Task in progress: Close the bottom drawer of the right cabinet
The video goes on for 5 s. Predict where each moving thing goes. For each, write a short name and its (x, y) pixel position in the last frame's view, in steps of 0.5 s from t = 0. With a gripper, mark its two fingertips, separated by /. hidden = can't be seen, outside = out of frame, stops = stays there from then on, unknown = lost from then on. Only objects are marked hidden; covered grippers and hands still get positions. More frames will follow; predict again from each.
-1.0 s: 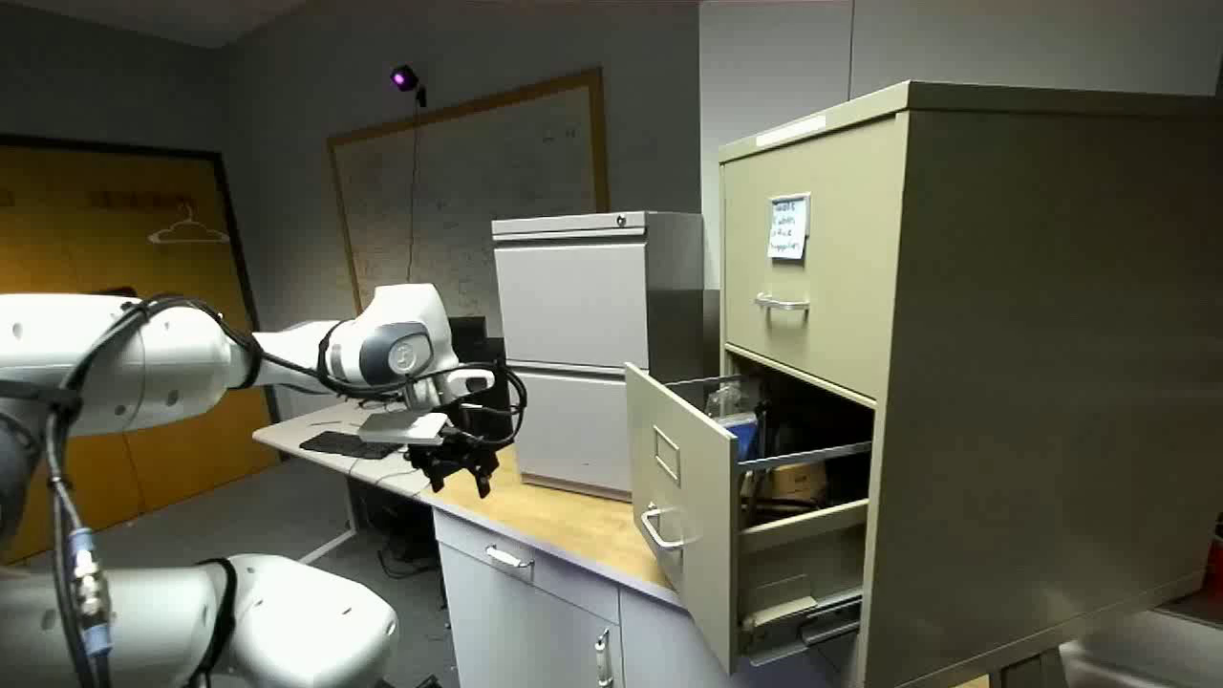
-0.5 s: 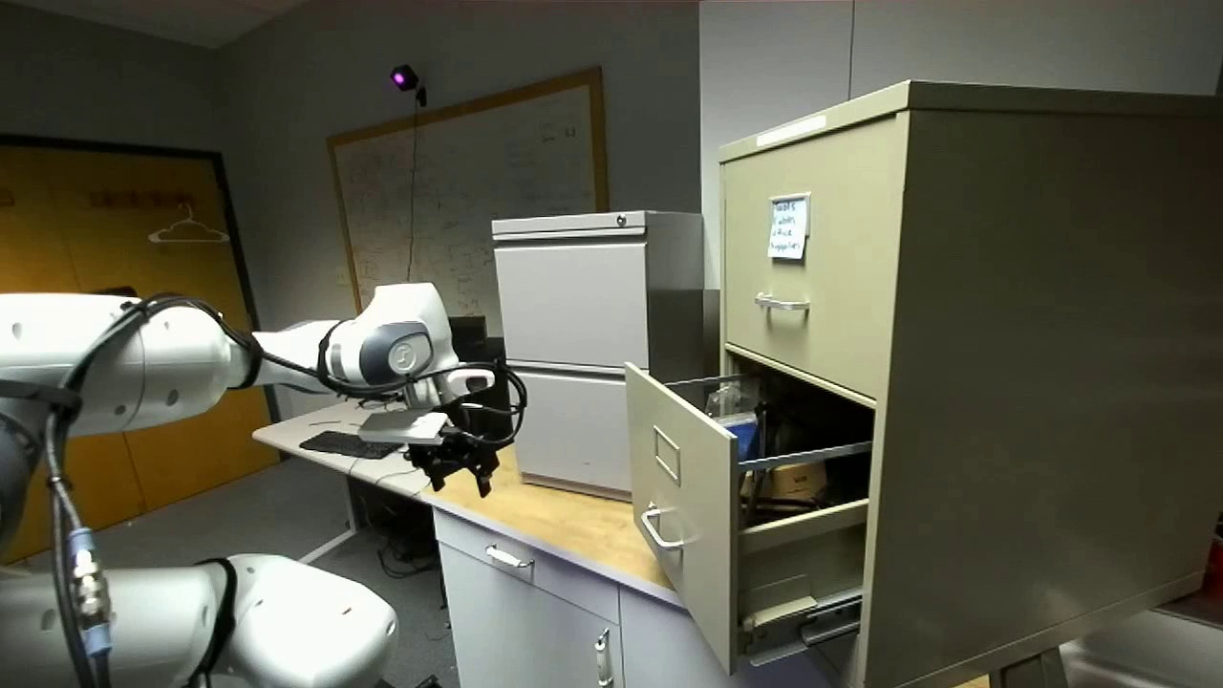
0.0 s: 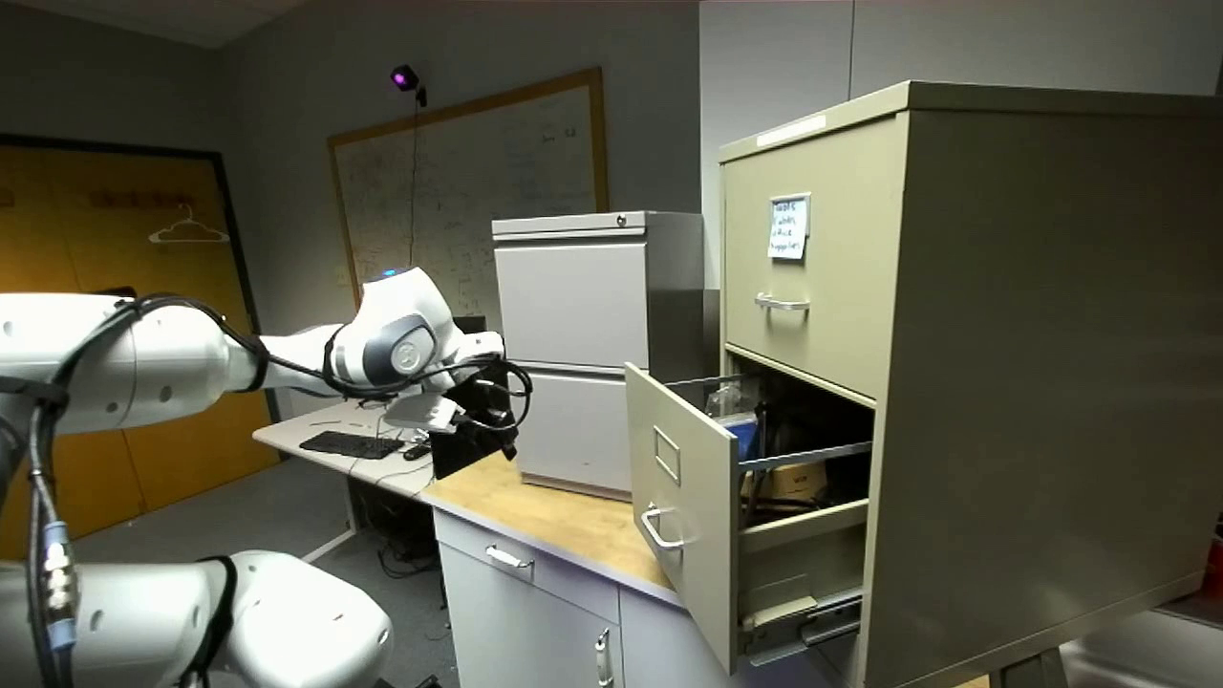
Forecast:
beige metal filing drawer: (738, 512) (738, 512) (738, 512) (745, 510) (755, 505) (767, 497) (776, 492) (783, 487) stops
gripper: (513, 457)/(489, 453) (576, 434)/(574, 434) (622, 451)/(622, 451) (656, 440)/(655, 439) (678, 445)/(678, 445) (695, 454)/(695, 454) (702, 454)/(702, 454) (715, 450)/(715, 450) (732, 447)/(732, 447) stops

